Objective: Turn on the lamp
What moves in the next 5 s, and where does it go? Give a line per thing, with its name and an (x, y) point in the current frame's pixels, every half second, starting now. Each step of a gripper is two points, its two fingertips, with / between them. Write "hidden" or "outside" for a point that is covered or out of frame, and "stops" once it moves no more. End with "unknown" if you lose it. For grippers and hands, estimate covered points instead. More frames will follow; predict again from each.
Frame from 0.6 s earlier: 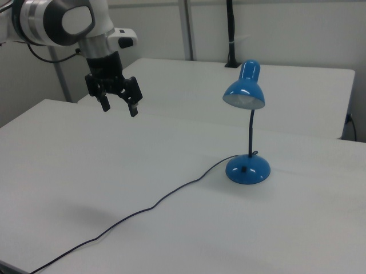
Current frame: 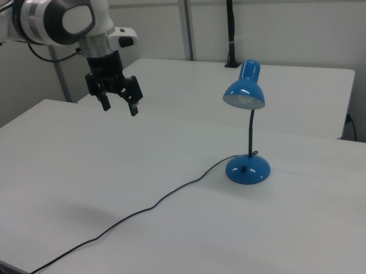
gripper: (134, 114)/(109, 110) (134, 114)/(109, 110) (133, 115)/(108, 111) (134, 118)/(106, 117) (171, 134)/(158, 133) (224, 158)/(224, 158) (246, 167)/(245, 167) (252, 167)/(252, 167) (250, 164)/(250, 164) (246, 166)/(245, 166) (246, 165)/(246, 165)

